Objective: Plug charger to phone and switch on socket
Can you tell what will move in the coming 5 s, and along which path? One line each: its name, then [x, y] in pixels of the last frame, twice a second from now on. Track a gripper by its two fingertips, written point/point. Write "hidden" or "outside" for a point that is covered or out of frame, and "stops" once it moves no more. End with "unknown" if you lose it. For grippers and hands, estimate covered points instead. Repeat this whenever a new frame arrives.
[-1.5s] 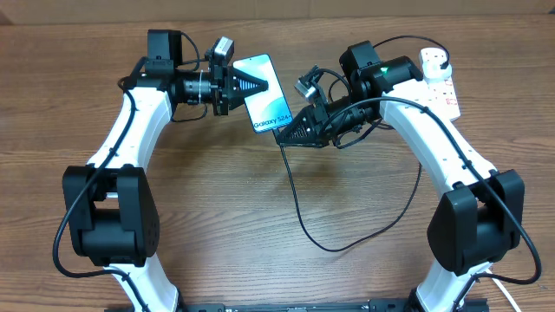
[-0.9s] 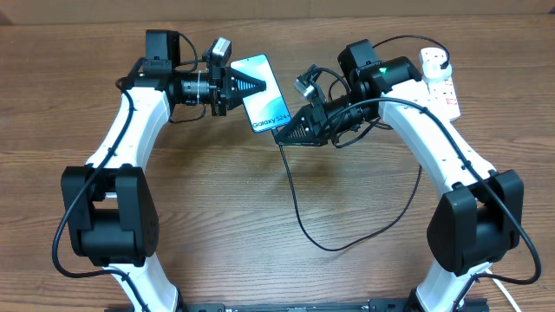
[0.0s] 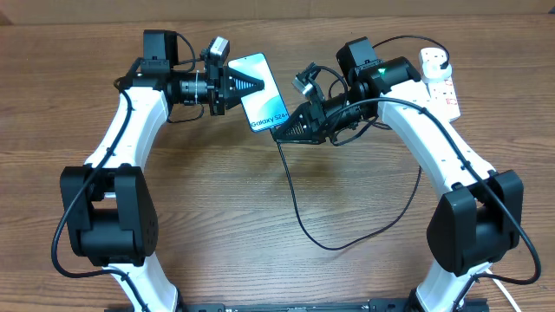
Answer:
blue-screen Galaxy smartphone: [258, 92] [258, 92] [258, 94] [252, 92] [237, 110] [252, 110] [268, 103] [282, 103] [285, 114] [286, 118] [285, 119]
black charger cable plug: [274, 133] [273, 132] [275, 134] [272, 132] [258, 141] [272, 139] [288, 134] [303, 136] [303, 145] [301, 148] [300, 150]
robot's left gripper: [263, 89]/[263, 89] [262, 88]/[262, 88] [263, 90]/[263, 90] [256, 88]/[256, 88] [234, 108]/[234, 108] [248, 104]/[248, 104] [266, 95]/[266, 95] [284, 103]/[284, 103] [284, 114]/[284, 114] [282, 117]/[285, 114] [279, 120]/[285, 113]
robot's right gripper: [277, 137]/[277, 137] [276, 135]/[276, 135] [273, 130]/[279, 135] [274, 129]/[296, 138] [290, 130]/[324, 137] [294, 129]/[330, 137] [292, 130]/[327, 138] stops

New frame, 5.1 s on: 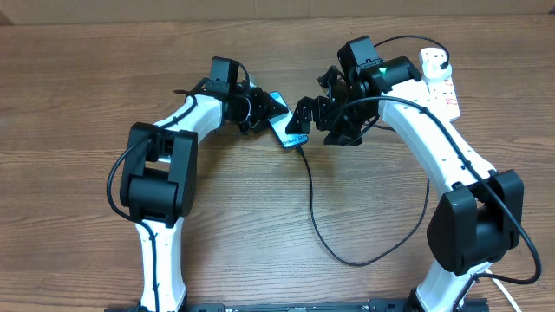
black charger cable plug: [299, 150] [295, 153] [287, 150] stops
robot's left gripper: [278, 121]/[285, 113] [270, 124]/[280, 114] [260, 117]/[273, 105] [254, 117]/[267, 105] [230, 109]/[239, 102] [210, 81]/[230, 71] [175, 112]/[222, 97] [189, 138]/[245, 134] [190, 135]/[245, 131] stops
robot's right gripper: [290, 132]/[325, 140] [290, 132]/[325, 140] [291, 133]/[325, 142] [291, 134]/[326, 143] [294, 134]/[330, 141] [307, 134]/[346, 140] [356, 123]/[406, 130] [394, 114]/[448, 131] [462, 64]/[505, 87] [493, 60]/[535, 79] [473, 75]/[511, 91]

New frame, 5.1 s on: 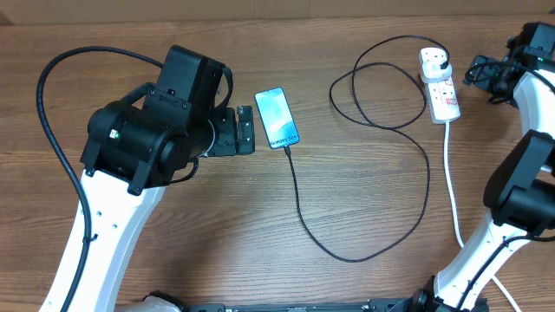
robot's right gripper: [471, 76]/[508, 92] [448, 84]/[482, 99] [456, 79]/[486, 100] [459, 78]/[488, 101] [458, 76]/[487, 100] [456, 78]/[485, 101] [455, 79]/[483, 102] [452, 80]/[480, 103] stops

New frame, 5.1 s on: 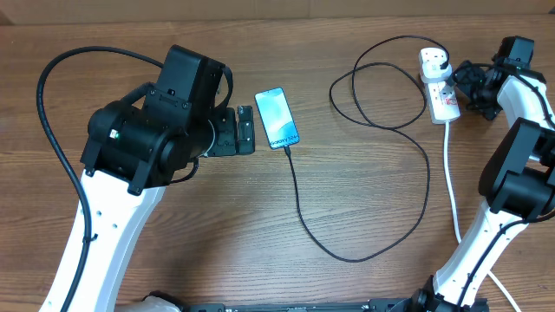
robot's right gripper: [451, 82]/[478, 105] [449, 84]/[476, 107] [447, 86]/[474, 110] [471, 72]/[501, 100] [491, 75]/[529, 110] [456, 130]/[503, 158] [451, 168]/[499, 198] [451, 168]/[500, 198] [446, 178]/[496, 201] [425, 189]/[473, 198] [407, 193]/[456, 188]

